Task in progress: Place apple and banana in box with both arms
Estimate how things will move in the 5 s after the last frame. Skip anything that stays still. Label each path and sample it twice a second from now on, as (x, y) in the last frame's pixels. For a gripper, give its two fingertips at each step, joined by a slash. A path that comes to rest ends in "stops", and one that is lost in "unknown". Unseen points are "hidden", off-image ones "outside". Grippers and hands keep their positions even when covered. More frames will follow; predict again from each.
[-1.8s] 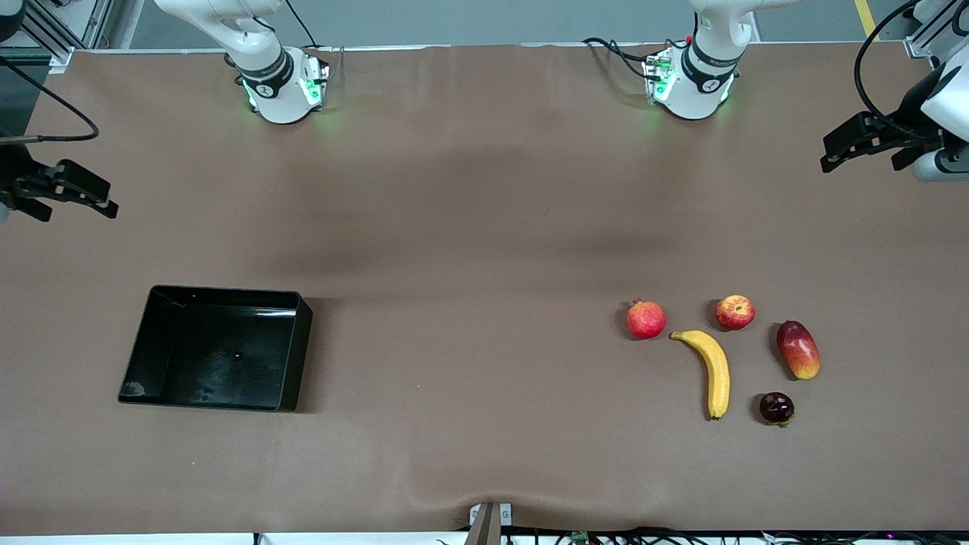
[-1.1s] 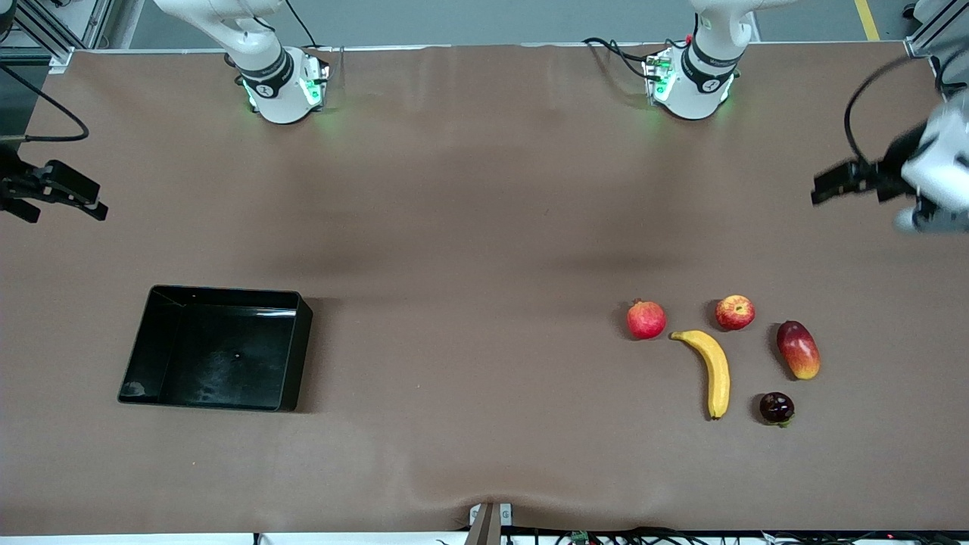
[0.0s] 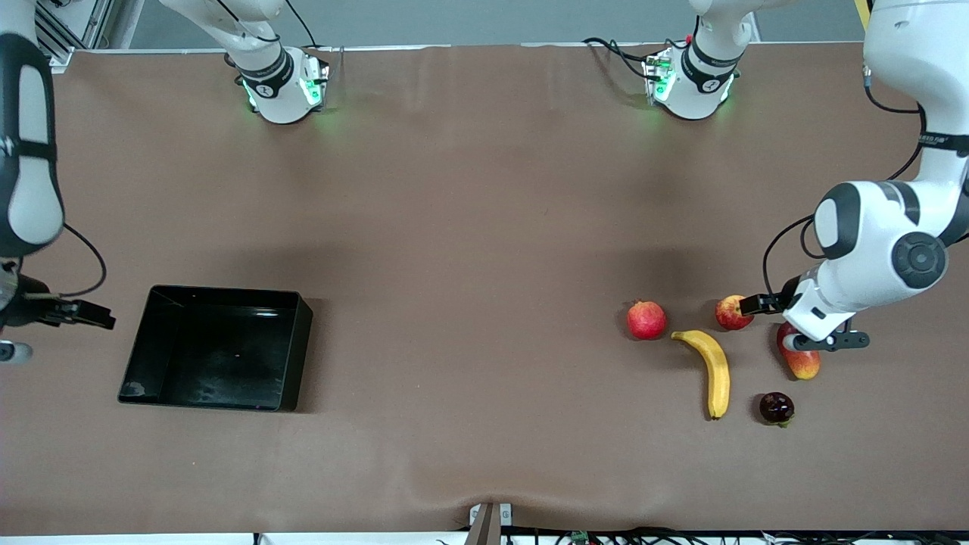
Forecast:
black box: (216, 348) (216, 348) (216, 348) (215, 348) (226, 343) (312, 327) (395, 312) (467, 303) (504, 301) (519, 304) (522, 304)
red-yellow apple: (734, 312) (734, 312) (734, 312) (734, 312) (744, 310) (746, 299) (725, 293) (671, 283) (628, 280) (592, 281) hidden
robot's left gripper: (744, 312)/(787, 309) (729, 315)/(770, 313) (718, 316)/(757, 314) (721, 316)/(750, 315) (730, 312)/(762, 312) (733, 300)/(767, 301) (711, 295)/(745, 294) (655, 285)/(690, 282) (607, 278)/(640, 271) (575, 288)/(606, 279) (552, 295)/(581, 286)
robot's right gripper: (60, 321)/(109, 324) (93, 334)/(136, 334) (120, 341)/(159, 340) (144, 343)/(153, 343) (153, 348)/(155, 348) (239, 334)/(241, 334) (315, 316)/(317, 315) (394, 294)/(396, 294) (445, 295)/(447, 296) (432, 302)/(460, 305) (340, 316)/(386, 318)

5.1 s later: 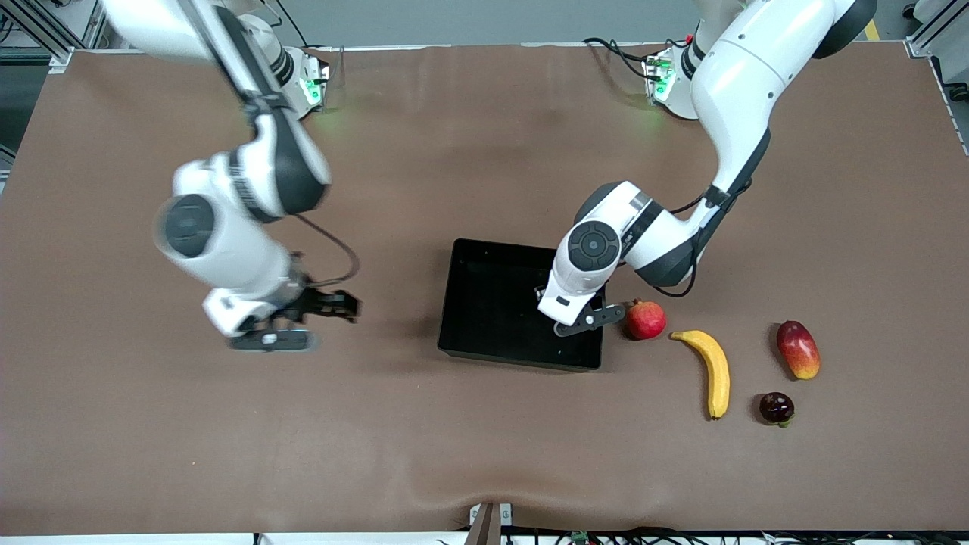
yellow banana: (712, 369) (712, 369) (712, 369) (712, 369) (712, 369) (712, 369) (712, 369) (719, 369) (685, 351) (620, 324) (554, 300)
robot's left gripper: (550, 298)/(579, 289) (542, 303)/(570, 295) (539, 311)/(577, 299) (609, 331)/(653, 315) (712, 341)/(757, 329) (703, 365)/(740, 352) (700, 362)/(736, 351) (711, 364)/(726, 360) (694, 343)/(712, 340) (615, 317)/(634, 314) (546, 290)/(564, 287)
robot's right gripper: (309, 318)/(355, 318) (169, 296)/(218, 294) (88, 249)/(140, 249) (54, 226)/(108, 230) (59, 216)/(117, 218) (47, 195)/(109, 197) (49, 201)/(112, 204) (48, 213)/(110, 215) (68, 210)/(130, 210) (71, 209)/(134, 208) (76, 209)/(139, 208)

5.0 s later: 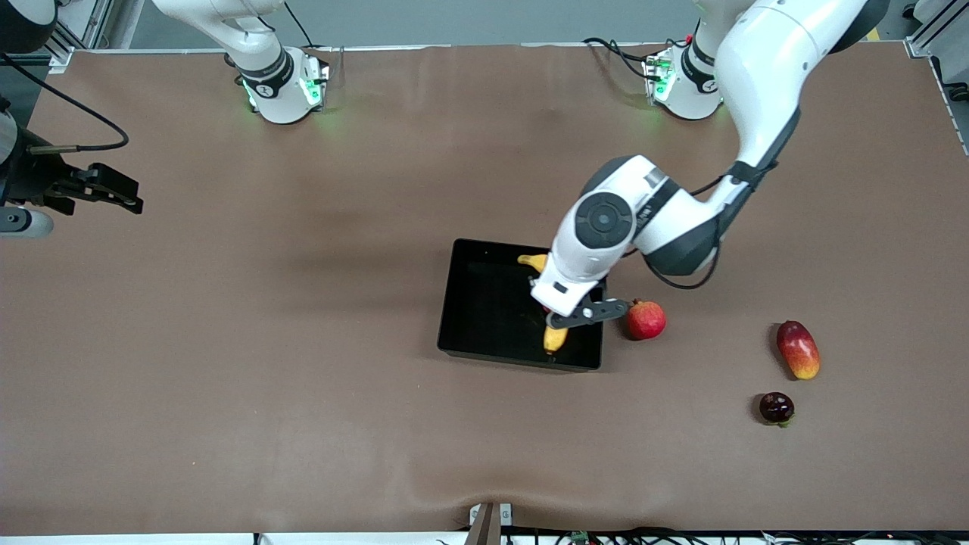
yellow banana: (556, 300) (522, 298) (510, 305) (501, 308) stops
robot's left gripper: (548, 291)/(566, 287) (517, 291)/(534, 288) (499, 297)/(516, 295) (498, 302)/(513, 300) (495, 302)/(512, 300) (483, 316)/(523, 310) (544, 347)/(590, 334) (658, 349)/(709, 338) (750, 307)/(808, 297) (784, 248)/(846, 239) (804, 206)/(866, 198)

